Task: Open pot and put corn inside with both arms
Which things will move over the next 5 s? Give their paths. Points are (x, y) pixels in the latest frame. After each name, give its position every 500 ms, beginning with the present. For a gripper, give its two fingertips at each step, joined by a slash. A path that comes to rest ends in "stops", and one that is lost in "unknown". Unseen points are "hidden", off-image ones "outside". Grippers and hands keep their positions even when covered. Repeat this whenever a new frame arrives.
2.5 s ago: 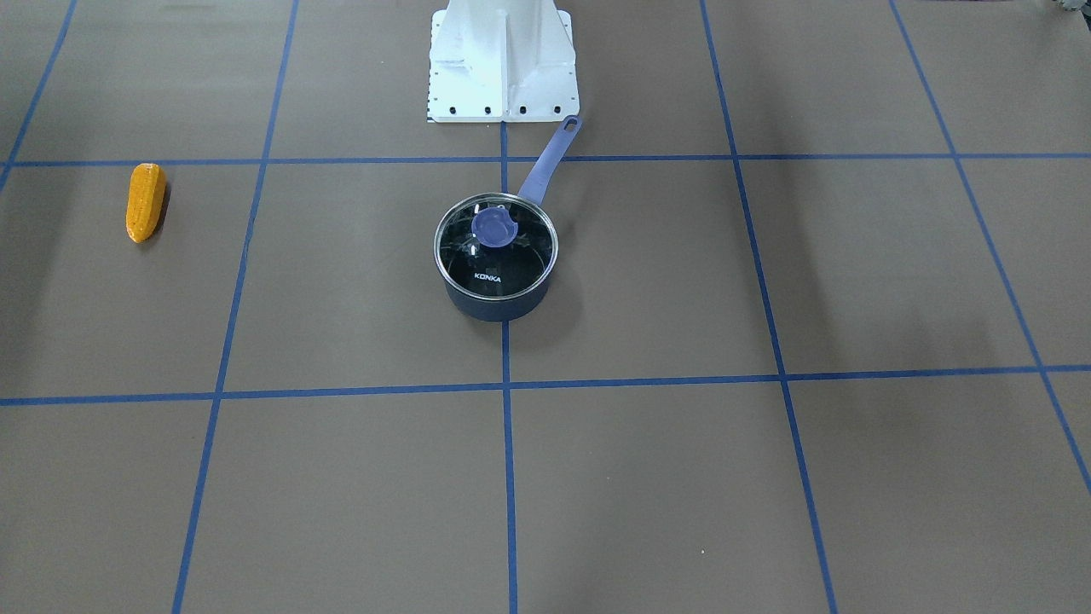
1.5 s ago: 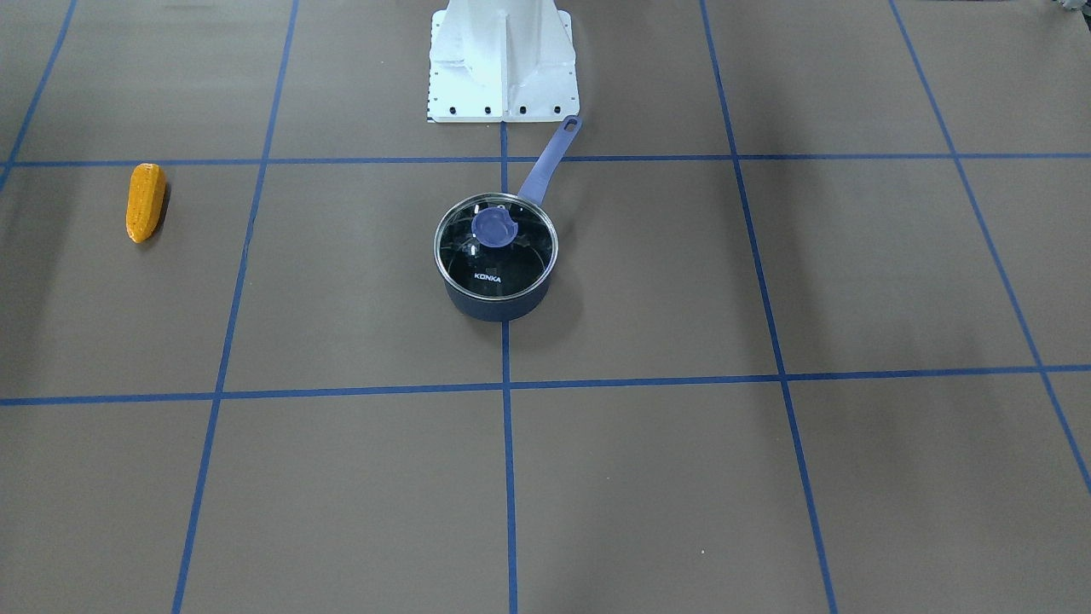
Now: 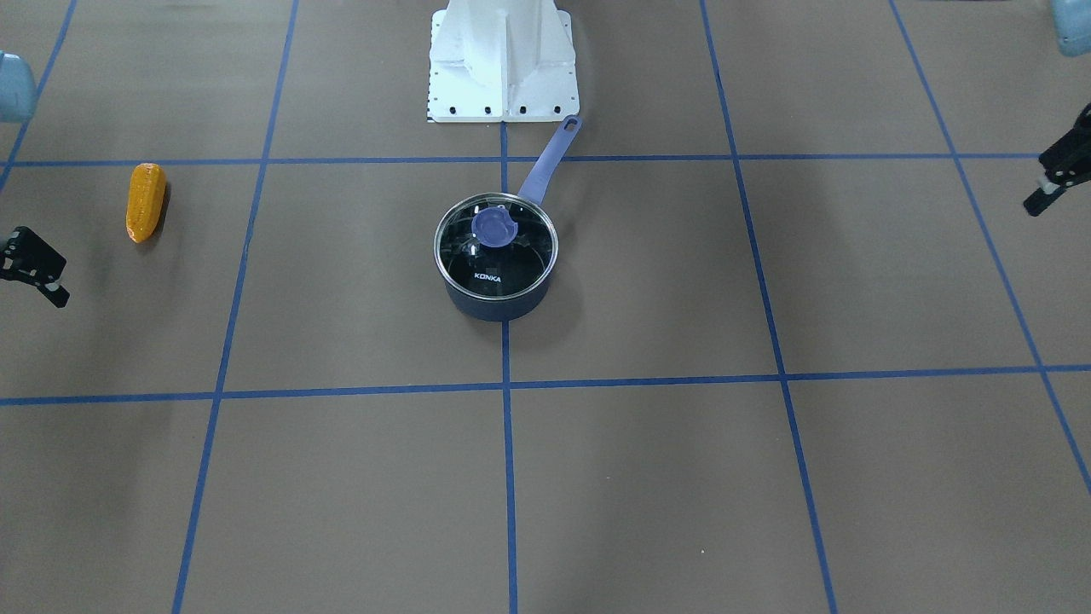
glass lid with blue knob: (496, 244) (496, 244) (496, 244) (496, 244) (496, 244) (496, 244) (506, 238) (519, 230) (602, 231) (808, 246) (853, 254)
robot's left gripper: (1047, 242)/(979, 219) (798, 256)/(728, 238) (656, 250)/(584, 243) (553, 247)/(484, 245) (526, 228)/(462, 227) (525, 229)/(465, 228) (522, 235)/(470, 234) (514, 226)/(469, 223) (607, 213)/(560, 206) (828, 239)/(779, 223) (932, 240)/(889, 221)
robot's right gripper: (64, 303)/outside (50, 293)/outside (37, 278)/outside (34, 267)/outside stops

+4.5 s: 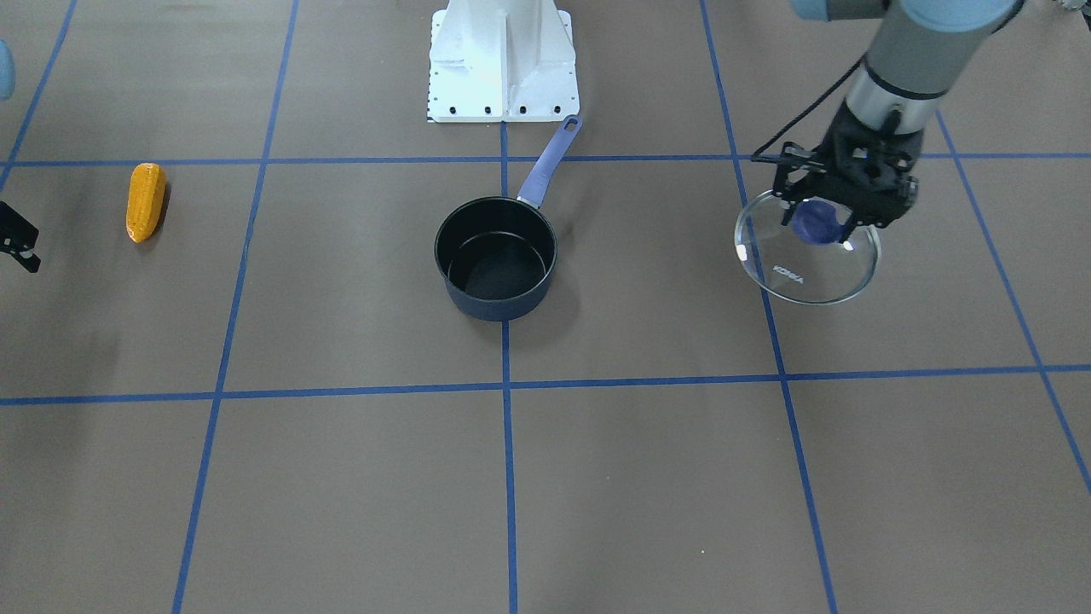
glass lid with blue knob: (808, 246) (853, 254) (899, 263) (907, 267) stops
robot's left gripper: (828, 239)/(779, 223) (932, 240)/(889, 221) (940, 262)/(902, 244) (936, 266)/(901, 248) (944, 271)/(895, 245) (984, 271)/(929, 248) outside/(1048, 234) outside outside stops
robot's right gripper: (34, 270)/outside (33, 269)/outside (31, 271)/outside (30, 272)/outside (30, 272)/outside (32, 271)/outside (37, 269)/outside (75, 232)/(6, 241) (139, 201)/(76, 204) (175, 196)/(114, 197) (174, 205)/(118, 207)

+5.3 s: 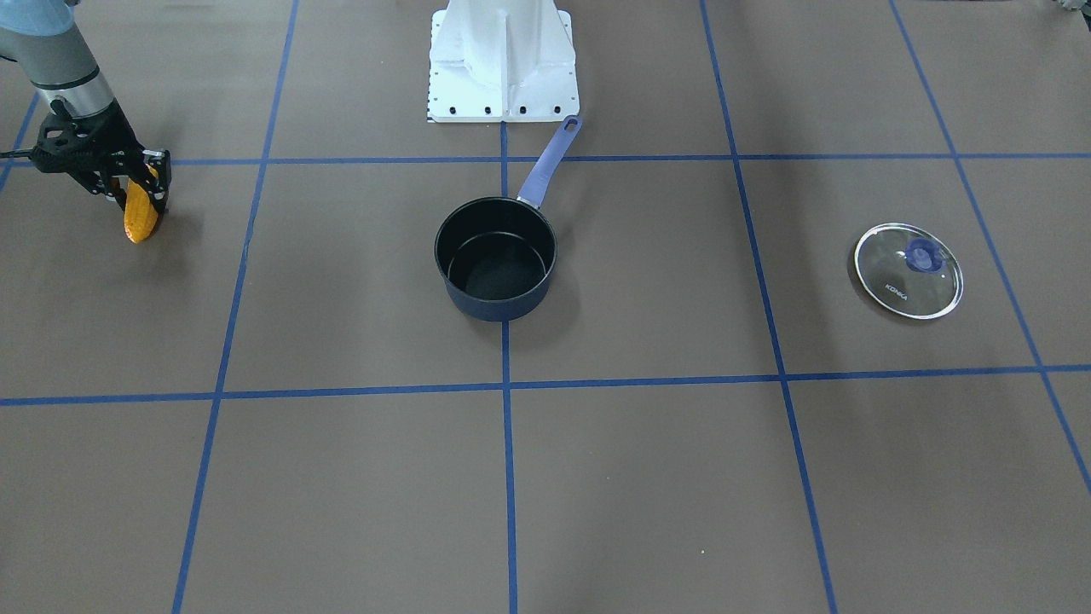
yellow corn cob: (145, 203) (159, 214) (210, 225) (324, 234) (438, 242) (487, 249) (498, 255) (510, 260) stops
robot's right gripper: (162, 212)/(127, 214) (164, 215)/(138, 217) (233, 244)/(207, 248) (363, 261)/(335, 263) (481, 248)/(453, 250) (512, 240)/(454, 243) (437, 290)/(366, 295) (191, 357)/(105, 373) outside outside outside

